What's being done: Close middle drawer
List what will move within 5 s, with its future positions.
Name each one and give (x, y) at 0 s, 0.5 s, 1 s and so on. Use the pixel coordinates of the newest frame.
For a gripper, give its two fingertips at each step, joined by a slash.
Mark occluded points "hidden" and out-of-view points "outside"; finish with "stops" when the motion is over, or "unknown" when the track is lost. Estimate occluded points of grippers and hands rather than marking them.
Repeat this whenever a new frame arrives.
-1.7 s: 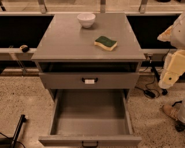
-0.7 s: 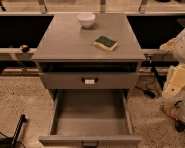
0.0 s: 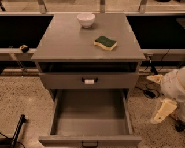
robot gripper: (147, 77)/(153, 121) (145, 76)/(152, 121) (142, 87)/(148, 131) (139, 100)/(145, 144) (137, 104)/(145, 147) (132, 111)/(141, 147) (126, 118)/(133, 147) (122, 123)/(129, 147) (120, 135)/(125, 147) (119, 145)/(122, 147) (119, 147)/(121, 147)

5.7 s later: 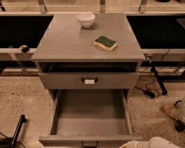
gray drawer with black handle: (90, 116) (90, 114) (90, 113) (90, 111) (90, 106) (90, 101) (90, 98) (90, 96) (90, 94) (91, 91) (91, 90)
robot gripper: (119, 147)/(119, 147) (118, 144)/(118, 146) (118, 140)/(118, 143) (117, 136)/(117, 139) (114, 128)/(114, 131) (112, 120)/(112, 122) (111, 115)/(111, 117) (111, 112)/(110, 115) (109, 109)/(108, 111) (109, 107)/(108, 110) (108, 103)/(108, 106)

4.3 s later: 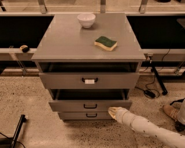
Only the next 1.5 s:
robot gripper: (109, 108)/(108, 111) (109, 105)/(108, 107) (108, 102)/(108, 105) (107, 102)/(107, 104)

